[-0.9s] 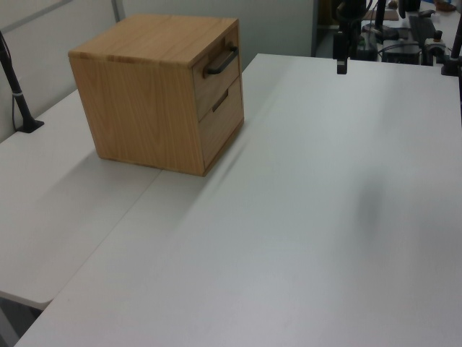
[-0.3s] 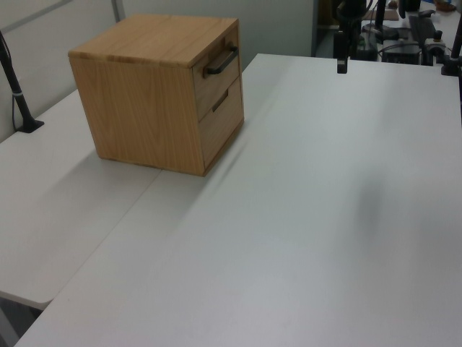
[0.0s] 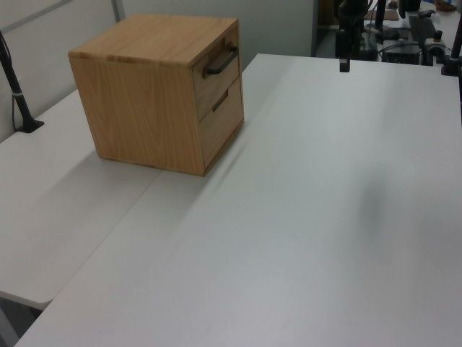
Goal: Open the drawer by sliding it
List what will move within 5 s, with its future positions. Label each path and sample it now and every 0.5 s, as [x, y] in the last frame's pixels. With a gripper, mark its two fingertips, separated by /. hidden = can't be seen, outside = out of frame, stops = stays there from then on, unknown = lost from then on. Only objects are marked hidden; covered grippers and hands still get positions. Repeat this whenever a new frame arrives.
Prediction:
gripper: [355, 56]/[345, 72] [361, 53]/[344, 68] [354, 52]/[326, 61] [328, 57]/[295, 56] [298, 61]/[266, 49] [271, 65]/[244, 45] [249, 63]/[229, 41] [243, 69]/[229, 51] [235, 71]/[225, 58] [230, 67]/[225, 59] [229, 64]/[225, 59]

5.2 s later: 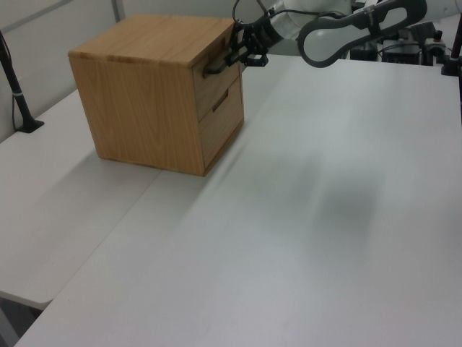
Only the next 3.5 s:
wooden drawer with black handle: [185, 72] [195, 73] [221, 76] [242, 78] [247, 79] stops
gripper: [229, 64]/[226, 59] [238, 65]/[235, 60] [274, 69]/[270, 64] [296, 71]/[292, 67] [299, 73]/[294, 68] [319, 60]/[294, 40] [352, 42]/[318, 33] [381, 48]/[369, 63]

